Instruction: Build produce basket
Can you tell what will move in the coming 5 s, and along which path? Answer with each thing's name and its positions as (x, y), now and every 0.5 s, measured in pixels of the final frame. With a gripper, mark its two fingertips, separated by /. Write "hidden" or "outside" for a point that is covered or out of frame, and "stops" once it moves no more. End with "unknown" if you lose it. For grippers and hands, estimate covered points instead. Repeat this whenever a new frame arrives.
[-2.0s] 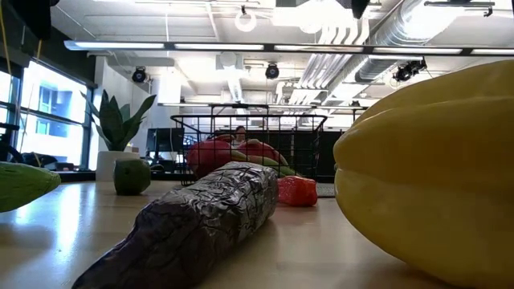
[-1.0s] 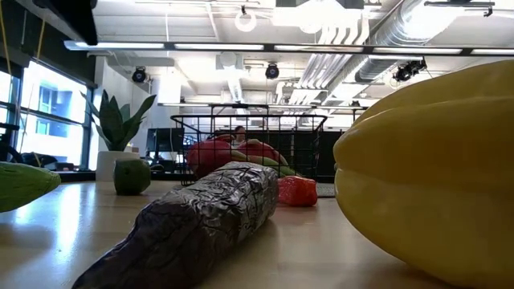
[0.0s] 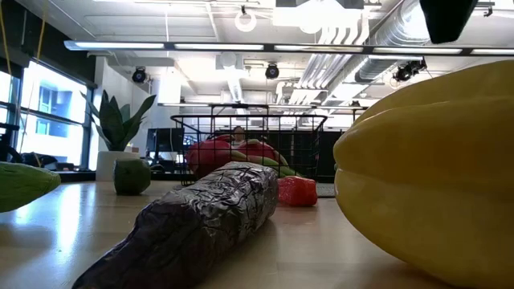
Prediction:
yellow starfruit: (447, 173) (447, 173) (447, 173) (445, 171) (437, 128) (354, 72) (292, 45) (278, 55) (279, 77) (280, 99) (283, 127)
robot's left gripper: outside outside outside outside outside outside outside outside (149, 8)/outside (151, 18)/outside (151, 24)/(172, 6)
robot's right gripper: outside/(438, 41) (459, 52)/(478, 104) (472, 87)/(483, 117) (474, 114)/(475, 116) (447, 96)/(447, 97) (345, 36)/(345, 36) (292, 18)/(292, 18) (281, 43)/(281, 43) (280, 64)/(280, 64) (282, 83)/(282, 83) (286, 118)/(286, 118)

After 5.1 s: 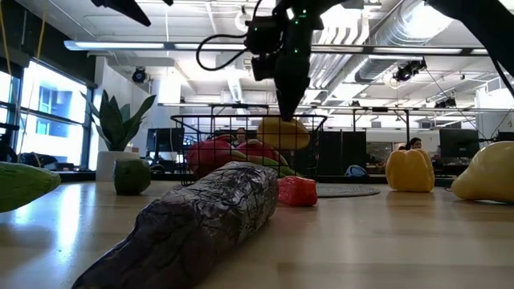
yellow starfruit: (284, 133) (284, 150) (287, 157) stops
robot's right gripper: (285, 122)/(285, 122) (287, 138)/(287, 138) (287, 140)/(286, 142) (280, 122)/(281, 126) (264, 83)/(268, 89) (282, 71)/(286, 75) (285, 53)/(290, 56) (284, 43)/(290, 46) (289, 25)/(294, 27) (345, 33)/(345, 36) (390, 31)/(392, 36)

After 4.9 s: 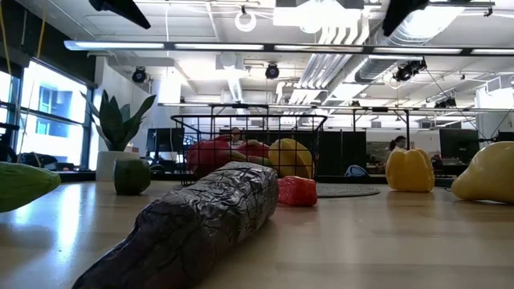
dark green lime: (132, 177) (132, 177) (132, 177) (132, 177) (132, 177) (132, 177) (132, 177) (132, 177) (123, 175) (140, 141) (192, 100)
robot's left gripper: (151, 28)/(169, 2) (152, 41)/(179, 14) (129, 70)/(173, 55) (120, 91)/(170, 85) (107, 125)/(166, 131) (109, 140)/(169, 147) (99, 167)/(159, 182) (106, 176)/(159, 193) (116, 179)/(146, 192) (134, 155)/(155, 161) (200, 97)/(218, 92)
robot's right gripper: (383, 31)/(384, 36) (395, 25)/(397, 32) (395, 24)/(398, 33) (394, 24)/(398, 34) (387, 18)/(387, 27) (388, 18)/(387, 27) (392, 21)/(391, 29) (393, 22)/(392, 30) stops

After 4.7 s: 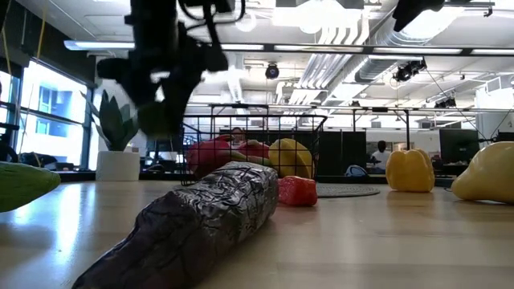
dark green lime: (155, 119) (217, 87) (256, 66) (260, 61) (267, 67) (275, 100) hidden hidden hidden hidden hidden
robot's left gripper: (156, 131)/(176, 132) (230, 86)/(245, 77) (256, 77)/(267, 67) (262, 68)/(271, 59) (268, 64)/(277, 55) (277, 107)/(288, 99) (284, 124)/(296, 115) (281, 125)/(297, 113) (264, 85)/(278, 69) (232, 44)/(244, 24) (220, 39)/(230, 18)
robot's right gripper: (393, 20)/(394, 31) (390, 22)/(394, 33) (382, 33)/(387, 43) (376, 37)/(385, 46) (375, 37)/(387, 46) (375, 37)/(387, 46) (376, 36)/(388, 47) (377, 36)/(389, 47) (384, 34)/(397, 47) (403, 40)/(418, 53) (419, 47)/(441, 59)

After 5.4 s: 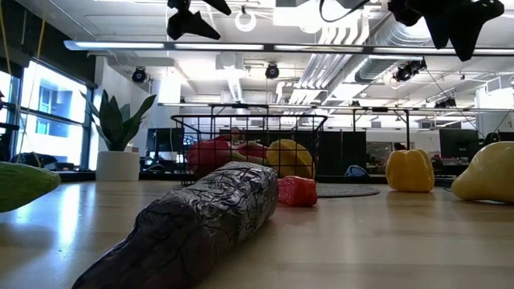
robot's right gripper: (439, 50)/(462, 60) (453, 67)/(469, 73) (458, 109)/(474, 114) (474, 129)/(492, 132) (450, 130)/(469, 136) (437, 129)/(449, 138) (458, 131)/(470, 136) (475, 132)/(481, 136) (509, 157)/outside outside outside

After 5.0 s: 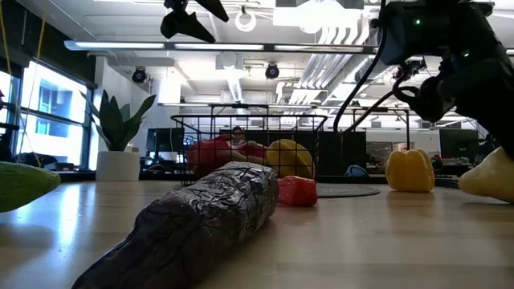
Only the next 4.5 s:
yellow pear: (502, 175) (493, 175) (474, 160) (402, 119) (344, 75) (297, 67) (288, 107) (290, 136) (294, 144) (298, 146)
robot's left gripper: (215, 41)/(227, 22) (215, 41)/(227, 22) (215, 41)/(227, 22) (213, 43)/(225, 27) (213, 45)/(224, 29) (212, 45)/(224, 30) (212, 45)/(224, 30) (211, 46)/(224, 30) (210, 46)/(224, 31) (206, 50)/(220, 36)
robot's right gripper: outside (503, 161)/(512, 161) (474, 142)/(486, 146) (402, 102)/(416, 112) (344, 60)/(358, 73) (298, 57)/(308, 67) (289, 98)/(297, 103) (291, 129)/(299, 132) (292, 135)/(304, 138) (295, 125)/(307, 129)

